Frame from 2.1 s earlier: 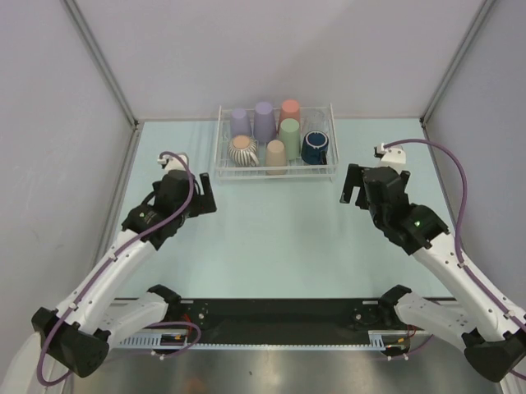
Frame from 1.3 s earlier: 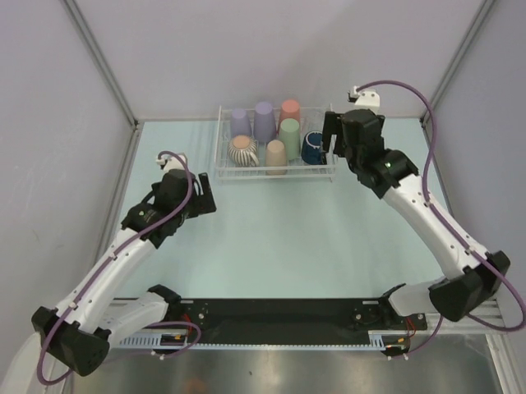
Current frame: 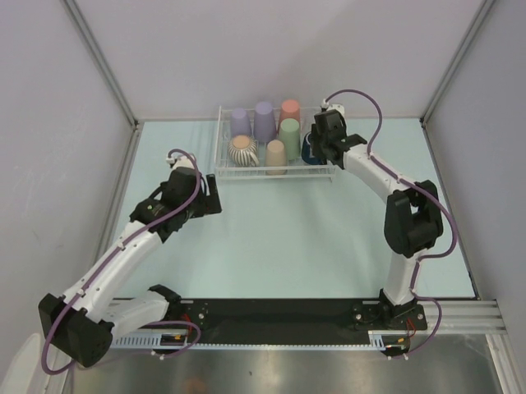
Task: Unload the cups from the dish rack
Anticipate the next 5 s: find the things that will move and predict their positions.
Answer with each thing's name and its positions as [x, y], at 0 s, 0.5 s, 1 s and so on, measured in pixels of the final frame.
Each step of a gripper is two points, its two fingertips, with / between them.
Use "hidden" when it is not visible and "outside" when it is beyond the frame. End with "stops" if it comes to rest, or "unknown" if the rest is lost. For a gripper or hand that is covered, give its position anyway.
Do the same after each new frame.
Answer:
dark blue mug: [315, 148] [315, 147] [315, 145] [318, 144] [315, 140] [315, 134] [321, 125] [327, 124] [317, 144] [311, 148] [301, 156]
robot's left gripper: [187, 206]/[217, 202] [189, 210]/[218, 206] [189, 212]/[218, 207] [189, 211]/[218, 207] [191, 215]/[220, 209] [195, 208]/[223, 202] [205, 204]/[232, 198] [244, 182]/[262, 175] [265, 168]/[270, 162] [282, 167]/[285, 161] [287, 159]/[290, 153]
robot's right gripper: [317, 151]/[332, 152] [315, 156]/[328, 157] [317, 156]/[327, 157] [323, 156]/[325, 156] [322, 157]/[325, 157] [319, 138]/[322, 138] [320, 136]/[322, 136] [334, 135]/[336, 136] [321, 162]/[322, 163] [312, 166]/[313, 167] [301, 175]/[302, 176]

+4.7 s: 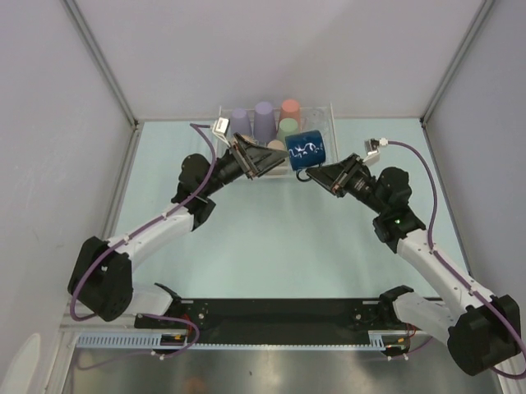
dark blue mug: [305, 152] [297, 158] [294, 163] [291, 166] [261, 167] [211, 181] [192, 194] [194, 201] stops
robot's left gripper: [284, 158]/[287, 153] [289, 158]/[292, 153] [295, 158]/[296, 158] [294, 162]/[294, 162] [271, 165]/[273, 164] [212, 174]/[214, 174] [204, 192]/[206, 192] [208, 200]/[210, 199] [206, 202]/[207, 202] [196, 196]/[207, 195] [193, 166]/[223, 162]
robot's right gripper: [307, 170]/[308, 171] [295, 181]/[296, 182] [294, 183]/[295, 183] [288, 180]/[298, 186] [315, 151]/[338, 159] [328, 165]/[358, 172] [323, 175]/[352, 179] [323, 177]/[352, 181] [325, 179]/[354, 183] [322, 181]/[351, 185] [320, 180]/[349, 183]

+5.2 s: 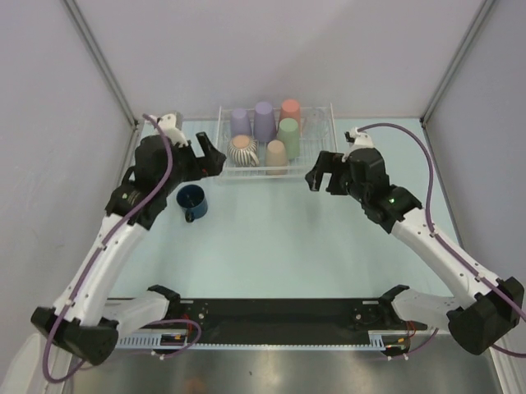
beige cup: [276, 157] [276, 157] [276, 157] [276, 157] [276, 157] [276, 157] [276, 157] [275, 152] [282, 142] [294, 141] [292, 148]
robot's left gripper: [196, 161]/[224, 156] [207, 188]/[233, 184] [196, 195]/[225, 192] [201, 197]/[229, 196] [203, 197]/[231, 196] [204, 197]/[232, 196] [204, 198]/[232, 197] [203, 199]/[232, 197] [208, 194]/[236, 192] [225, 180]/[248, 175] [242, 173]/[252, 163]
robot's right gripper: [307, 176]/[335, 178] [265, 146]/[293, 146] [271, 151]/[298, 145] [266, 149]/[293, 144] [267, 152]/[293, 147] [268, 148]/[287, 145] [267, 147]/[285, 145] [265, 145]/[282, 141] [278, 123]/[297, 123] [299, 128]/[309, 135] [307, 132]/[305, 139]

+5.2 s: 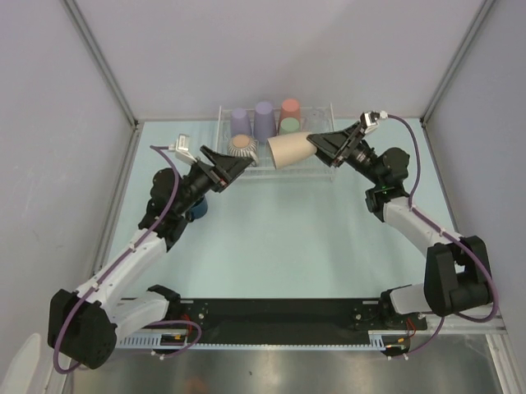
beige cup: [292, 149] [288, 178] [284, 177] [273, 175] [260, 177] [257, 178] [242, 177] [214, 187] [207, 217] [216, 216] [226, 204]
robot's left gripper: [243, 168]/[251, 158] [246, 159]/[253, 151] [250, 166]/[257, 158] [256, 171]/[263, 163] [260, 172]/[265, 167] [262, 170]/[262, 169] [252, 161]/[254, 161] [222, 192]/[225, 192] [214, 221]/[216, 221] [227, 217]/[229, 217] [237, 203]/[239, 203]
robot's right gripper: [309, 136]/[307, 142] [305, 164]/[303, 171] [300, 163]/[299, 169] [289, 159]/[287, 165] [273, 166]/[272, 172] [272, 165]/[271, 170] [308, 138]/[321, 149] [317, 175]/[342, 181] [317, 185]/[342, 190] stops

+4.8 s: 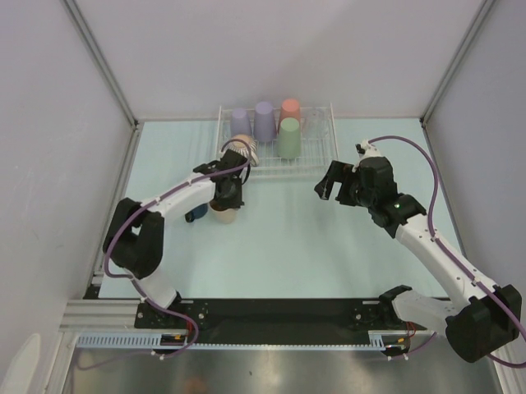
robot's left gripper: [234, 208]/[237, 208] [238, 203]/[240, 203] [227, 202]/[246, 201] [220, 171]/[248, 169] [200, 163]/[230, 159] [196, 180]/[226, 176] [197, 188]/[226, 184] [199, 189]/[228, 185] [202, 191]/[230, 187] stops
robot's right gripper: [316, 188]/[342, 192] [317, 190]/[342, 195] [317, 192]/[342, 197] [317, 192]/[343, 196] [308, 160]/[336, 162] [289, 134]/[317, 132] [282, 132]/[309, 128] [279, 130]/[305, 127] [283, 129]/[299, 126] [281, 129]/[299, 127] [277, 117]/[296, 114]

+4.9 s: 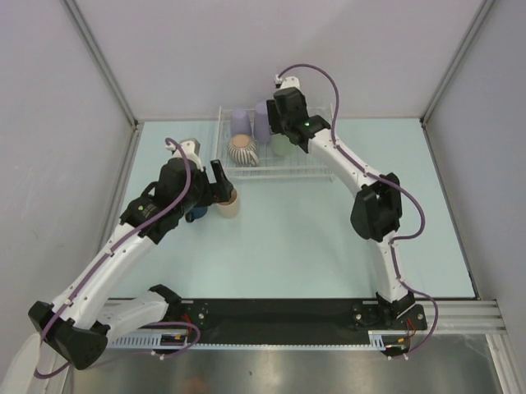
green cup: [283, 137] [291, 138] [298, 146] [304, 162] [300, 174] [286, 181] [281, 179] [276, 165] [250, 163] [244, 177] [258, 187]
robot's left gripper: [203, 190]/[231, 186] [214, 183]/[240, 177] [237, 182]/[255, 174] [252, 174]/[261, 165] [262, 169]/[268, 161] [273, 174]/[279, 168] [278, 173]/[278, 173] [277, 167]/[277, 167] [260, 149]/[261, 149] [250, 184]/[252, 184] [267, 191]/[268, 191]
robot's right gripper: [277, 123]/[295, 120] [299, 125]/[317, 128] [318, 133]/[323, 141] [326, 153]/[322, 160] [318, 161]/[314, 167] [297, 170]/[295, 177] [296, 168]/[293, 174] [304, 164]/[305, 175] [327, 144]/[345, 154] [333, 162]/[357, 172] [334, 169]/[358, 178]

